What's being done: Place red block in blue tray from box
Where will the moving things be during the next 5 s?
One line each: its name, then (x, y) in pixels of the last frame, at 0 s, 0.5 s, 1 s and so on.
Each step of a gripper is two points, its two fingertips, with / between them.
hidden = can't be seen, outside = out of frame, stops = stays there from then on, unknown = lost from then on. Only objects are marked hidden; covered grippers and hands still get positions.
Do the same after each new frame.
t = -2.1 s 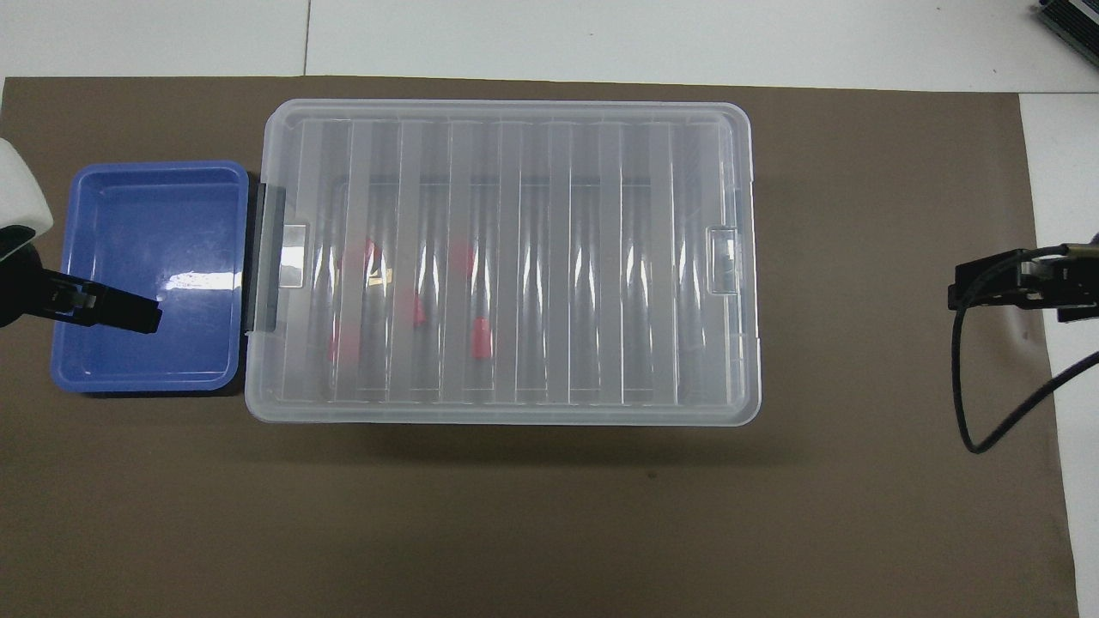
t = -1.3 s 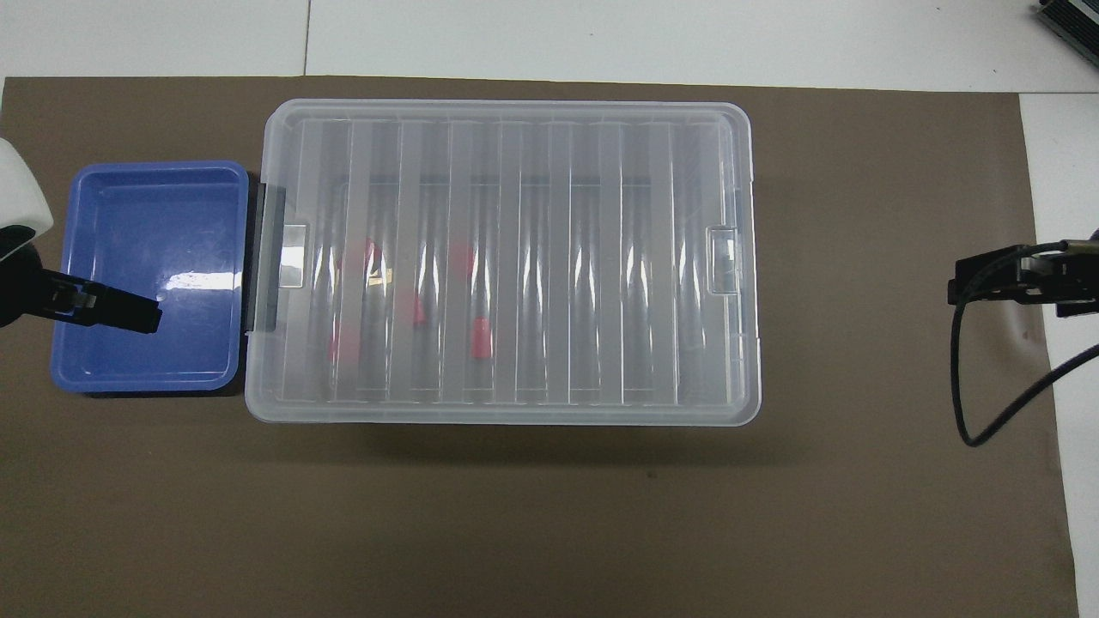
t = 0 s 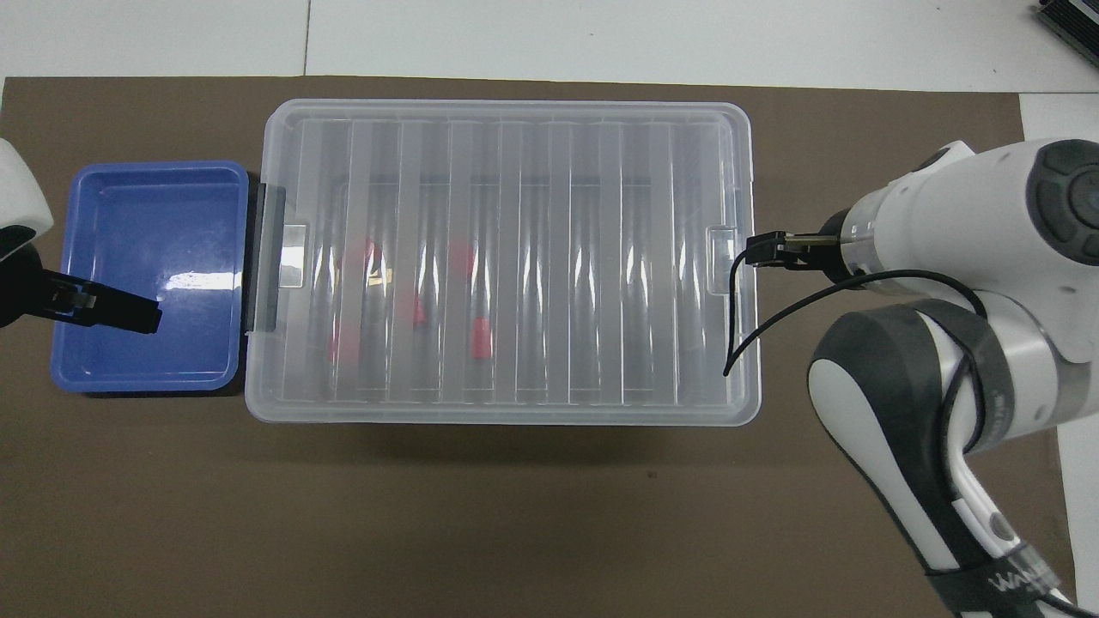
clear plastic box lid: (505, 261) (505, 261) (505, 261) (521, 261) (579, 261) (629, 261) (670, 263) (689, 263) stops
robot's left gripper: (147, 318)/(52, 300) (147, 318)/(52, 300) (147, 318)/(52, 300) (147, 318)/(52, 300) (148, 311)/(51, 302) (237, 265)/(148, 290) (366, 295)/(287, 314) (407, 279)/(341, 301) (428, 305)/(370, 328) (437, 304)/(386, 325) (427, 303)/(403, 313)
robot's right gripper: (837, 263)/(761, 258) (809, 267)/(738, 264) (805, 282)/(734, 280) (824, 281)/(753, 283) (878, 272)/(808, 283) (926, 264)/(859, 287) (968, 262)/(904, 292) (977, 262)/(913, 292) (973, 284)/(895, 292) (985, 301)/(897, 288) (1028, 273)/(929, 256)

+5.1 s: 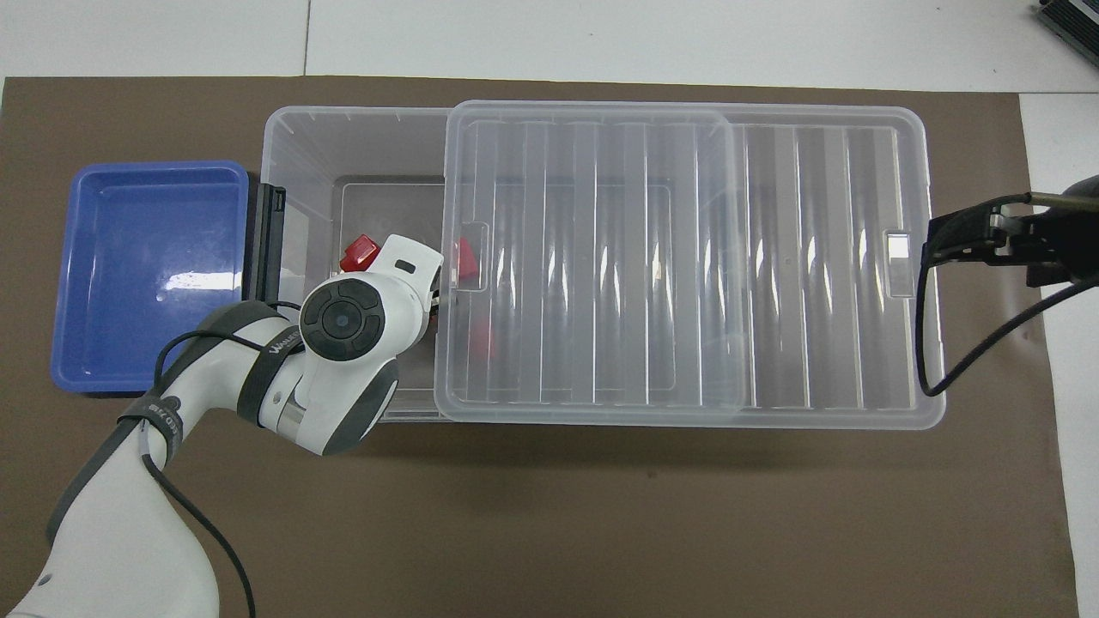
clear plastic box lid: (689, 263) (689, 263) (689, 263) (689, 263) (689, 263) (689, 263) (689, 263) (684, 263) (672, 263) (630, 263) (556, 262)
red block: hidden hidden (342, 295) (245, 286) (148, 278) (122, 280) (150, 288) (163, 287) stops
robot's left gripper: (426, 304)/(405, 312) (414, 305)/(393, 313) (350, 290)/(323, 300) (151, 275)/(119, 278) (117, 278)/(88, 276) (136, 297)/(111, 294) (169, 303)/(146, 300) (172, 296)/(142, 293) (156, 293)/(89, 286) (59, 285)/outside (63, 311)/outside
robot's right gripper: (1030, 274)/(930, 256) (1028, 293)/(929, 276) (1031, 295)/(933, 277) (1031, 295)/(933, 277) (1067, 288)/(973, 267) (1050, 271)/(1021, 265) (1015, 270)/(1015, 270) (971, 261)/(970, 261) (923, 253)/(923, 253) (863, 253)/(863, 253) (809, 260)/(808, 260)

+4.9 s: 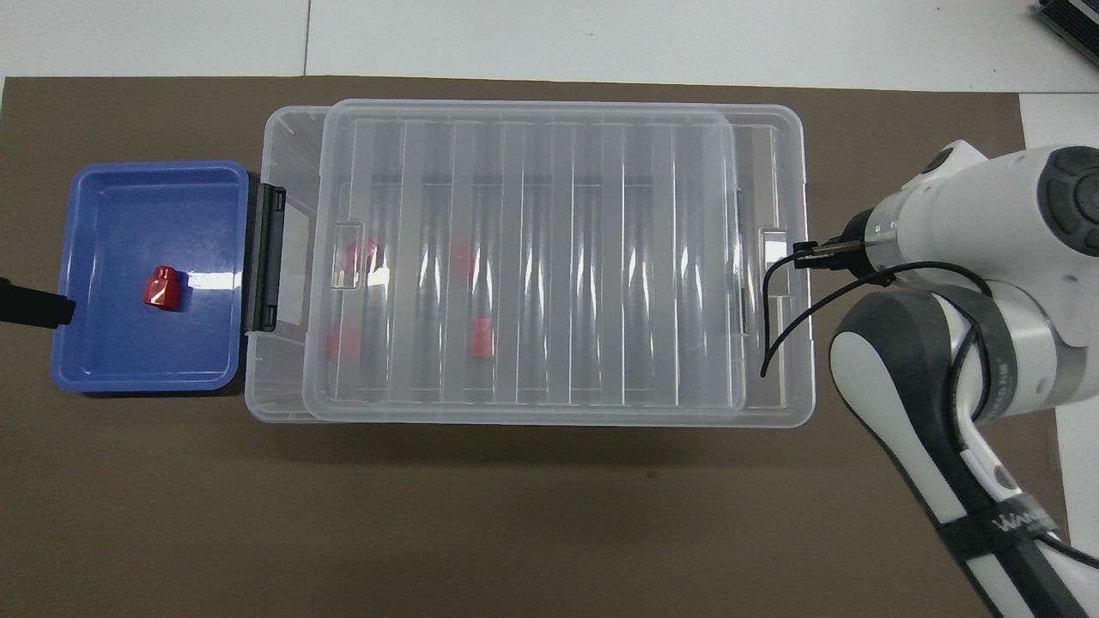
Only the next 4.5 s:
clear plastic box lid: (560, 263) (538, 261) (514, 261) stops
robot's left gripper: (57, 309)/outside (107, 306)/(11, 279) (83, 289)/outside (86, 285)/outside (112, 283)/(19, 259) (122, 284)/(31, 260) (112, 301)/(20, 277) (97, 303)/(2, 280) stops
robot's right gripper: (817, 259)/(817, 259) (786, 262)/(785, 262) (770, 264)/(769, 265) (800, 264)/(799, 264) (918, 285)/(879, 282) (1027, 270)/(933, 257) (1058, 276)/(956, 263) (1057, 290)/(954, 278) (1042, 296)/(941, 286) (1040, 299)/(940, 290)

